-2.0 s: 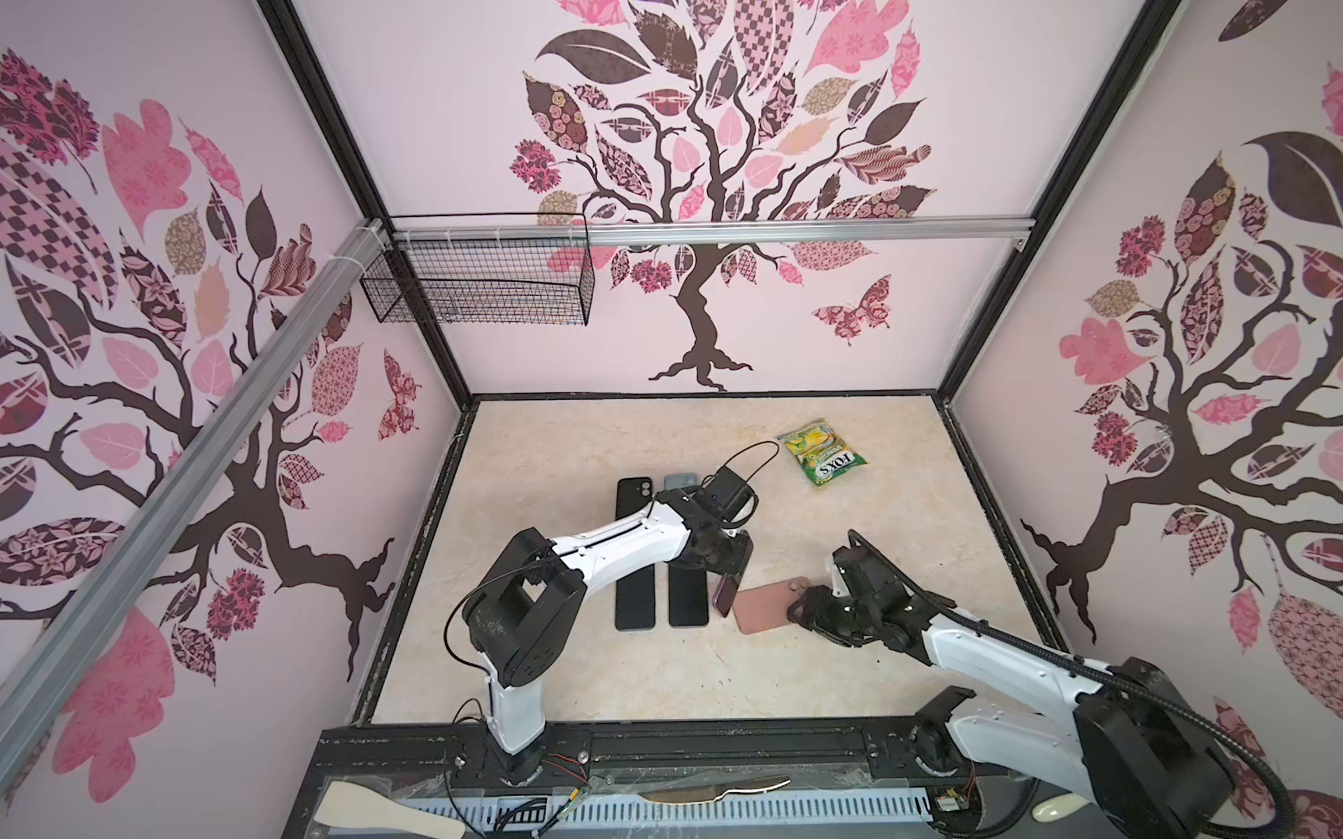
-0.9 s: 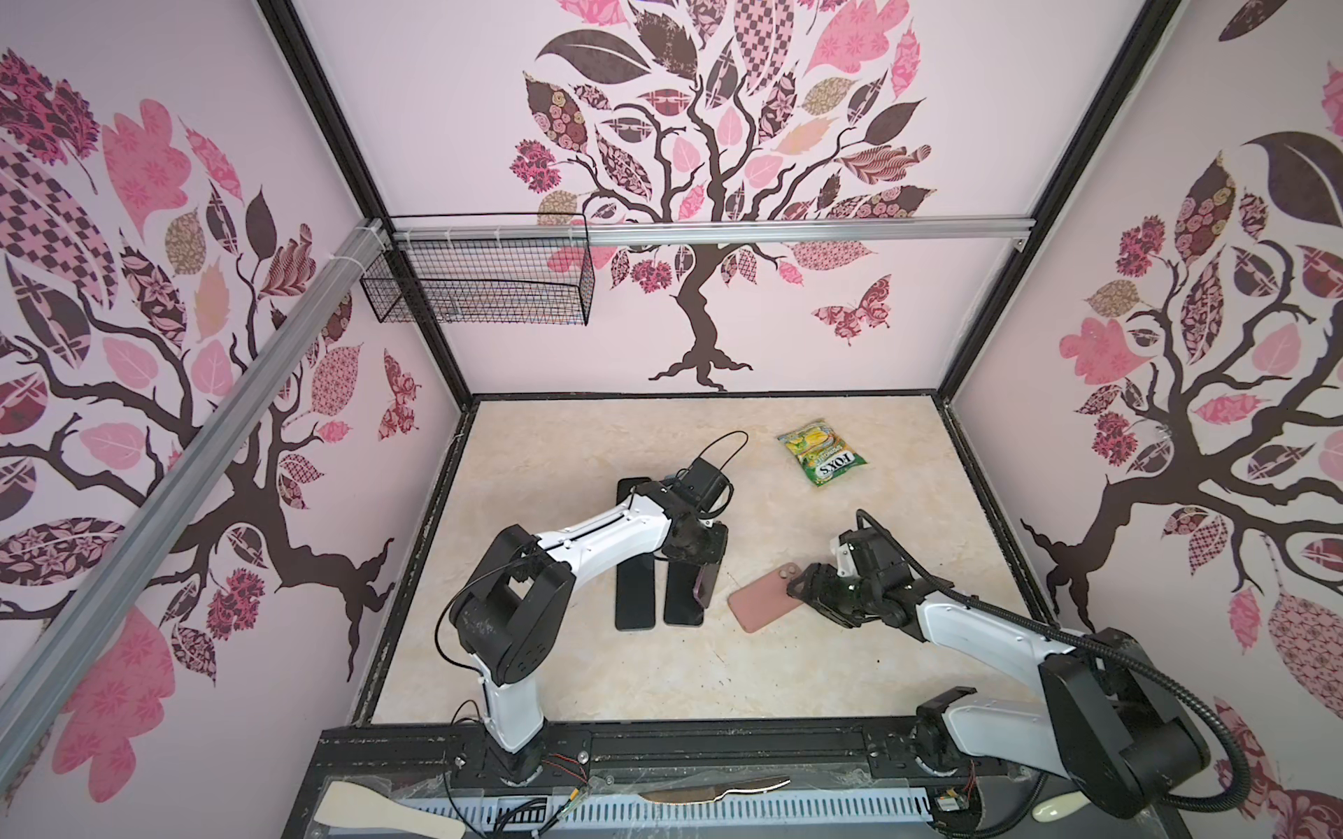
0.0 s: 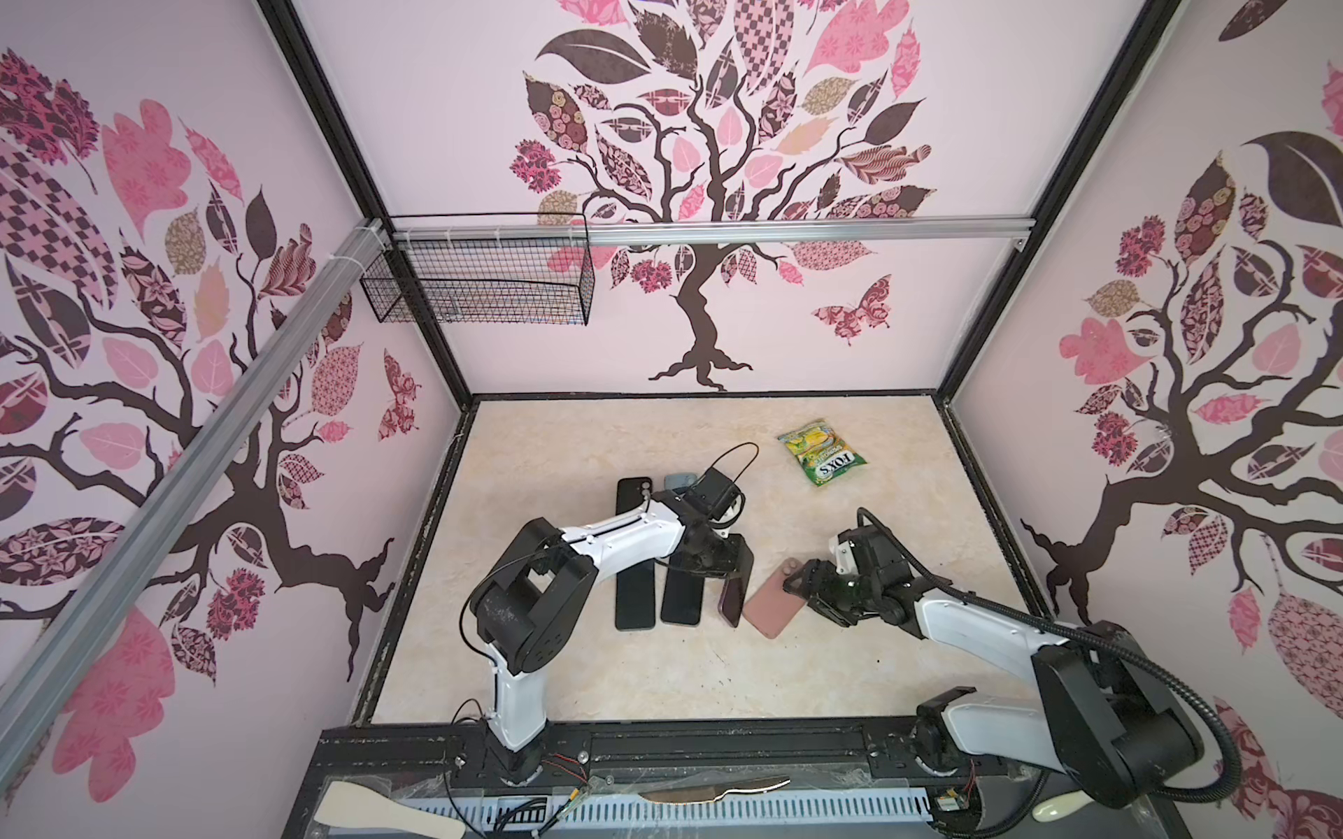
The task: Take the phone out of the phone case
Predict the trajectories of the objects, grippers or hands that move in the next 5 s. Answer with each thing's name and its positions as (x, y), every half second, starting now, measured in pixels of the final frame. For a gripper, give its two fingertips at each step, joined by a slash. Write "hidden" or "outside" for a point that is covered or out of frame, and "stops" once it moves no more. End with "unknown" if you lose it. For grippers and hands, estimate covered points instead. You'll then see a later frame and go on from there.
robot's left gripper: (734, 572)/(737, 572) (748, 573)/(751, 572) (748, 568)/(750, 567) (730, 580)/(743, 573) (706, 581)/(729, 573) (663, 574)/(708, 573) (657, 579)/(702, 579) (667, 578)/(705, 580) (672, 580)/(707, 579) (669, 582)/(709, 578) (662, 532)/(708, 523)
robot's right gripper: (786, 584)/(809, 602) (792, 560)/(817, 578) (785, 558)/(811, 573) (780, 554)/(803, 569) (788, 554)/(814, 568) (788, 572)/(819, 582) (789, 572)/(822, 582) (789, 572)/(823, 582) (795, 575)/(831, 585) (797, 582)/(840, 589) (782, 610)/(831, 604)

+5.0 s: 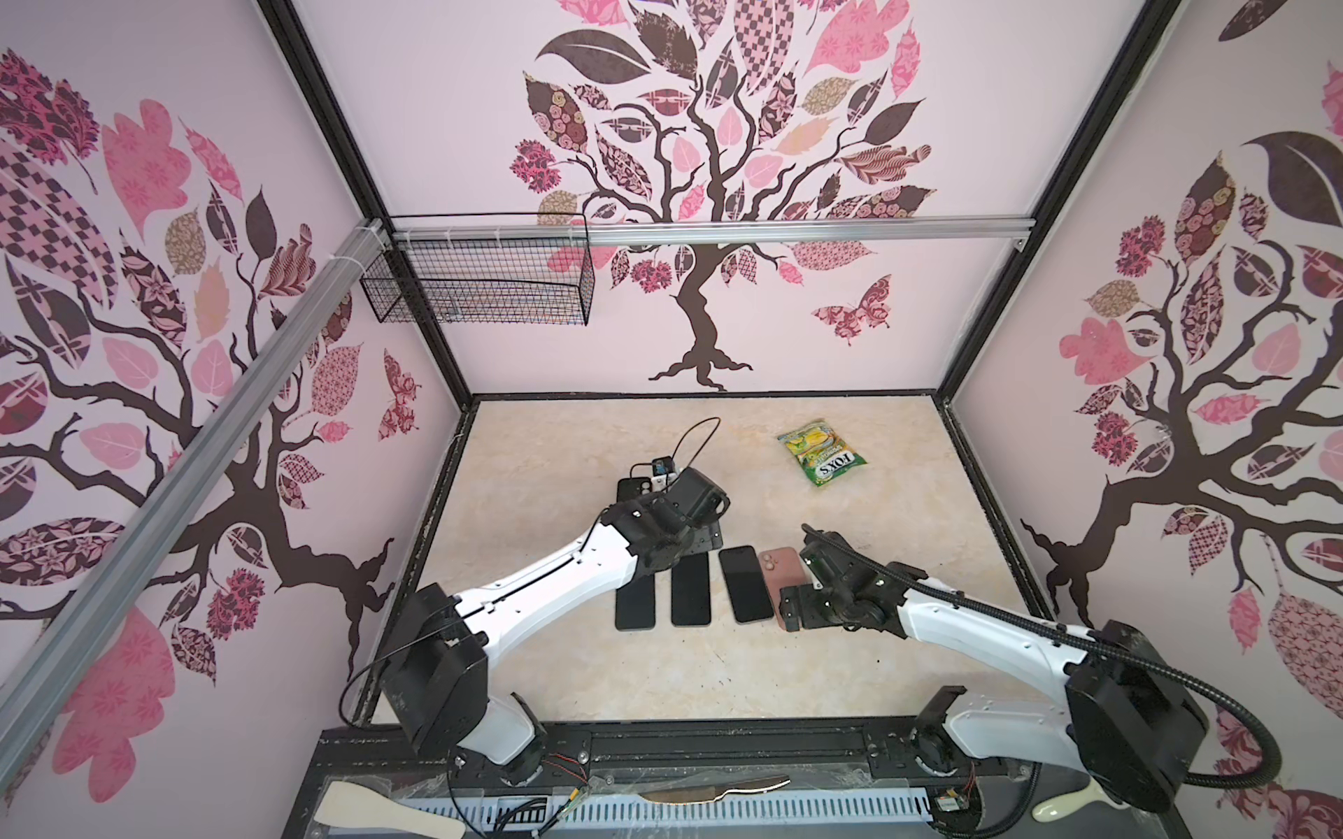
pink phone case: (789, 587) (789, 587) (791, 586) (795, 581) (794, 553) (787, 537) (784, 522) (771, 495) stops
robot's left gripper: (662, 532)/(708, 523) (641, 538)/(686, 527) (641, 538)/(685, 527) (648, 533)/(693, 523) (718, 529)/(754, 519) (771, 549)/(790, 541) (778, 512)/(779, 512) (764, 497)/(765, 497) stops
robot's right gripper: (782, 611)/(831, 605) (777, 622)/(826, 610) (775, 619)/(821, 607) (787, 614)/(824, 608) (788, 585)/(819, 587) (781, 574)/(807, 575) (781, 559)/(819, 557) (785, 500)/(806, 492) (785, 504)/(783, 498) (792, 509)/(789, 505) (791, 508)/(791, 508)

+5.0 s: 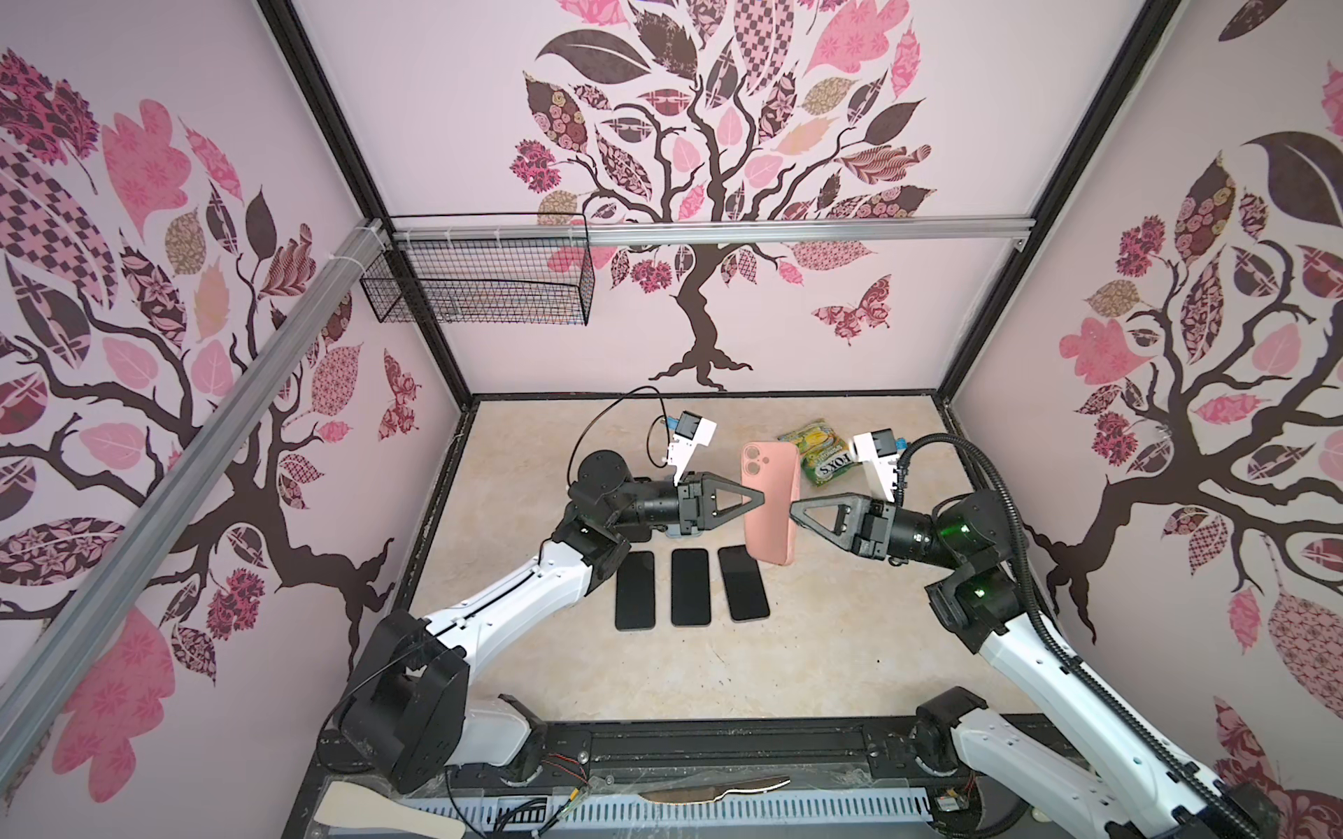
pink phone case: (770, 501) (791, 487) (774, 493) (748, 499) (732, 497) stops
robot's left gripper: (760, 496)/(761, 497) (738, 480)/(759, 484) (623, 504)/(673, 497) (583, 522)/(638, 515) (580, 531)/(635, 525) (572, 531)/(628, 524) (538, 514)/(598, 514) (504, 521)/(558, 515) (515, 511)/(564, 508) stops
robot's right gripper: (791, 508)/(791, 508) (794, 493)/(794, 493) (761, 493)/(762, 493) (729, 493)/(730, 493) (714, 496)/(714, 496) (700, 492)/(717, 490) (767, 478)/(814, 485) (854, 507)/(908, 513) (868, 508)/(918, 515) (858, 503)/(907, 507) (858, 500)/(907, 505)

